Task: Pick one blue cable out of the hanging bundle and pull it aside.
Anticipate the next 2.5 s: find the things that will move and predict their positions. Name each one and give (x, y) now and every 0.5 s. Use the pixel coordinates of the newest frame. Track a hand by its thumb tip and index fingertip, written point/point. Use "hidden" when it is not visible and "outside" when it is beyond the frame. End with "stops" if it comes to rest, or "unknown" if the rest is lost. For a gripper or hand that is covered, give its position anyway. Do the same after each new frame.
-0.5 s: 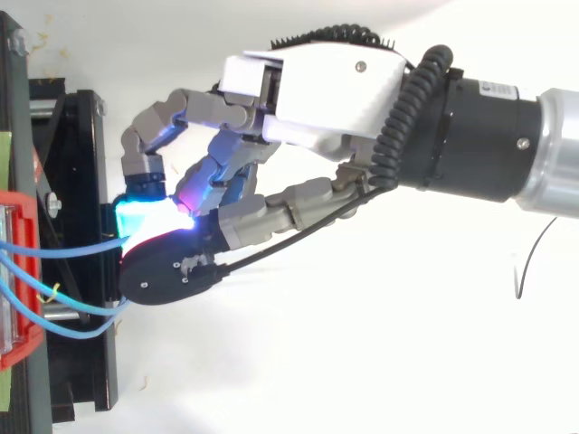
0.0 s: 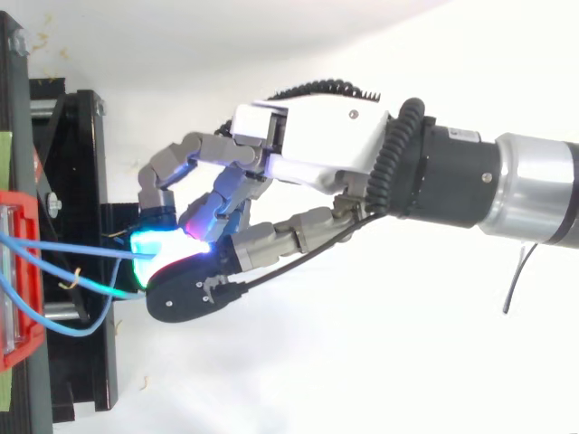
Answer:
blue cable: (81, 250) (81, 271) stops
robot hand: (157, 286)/(154, 275) (161, 325)/(145, 316) (164, 324)/(148, 314) stops

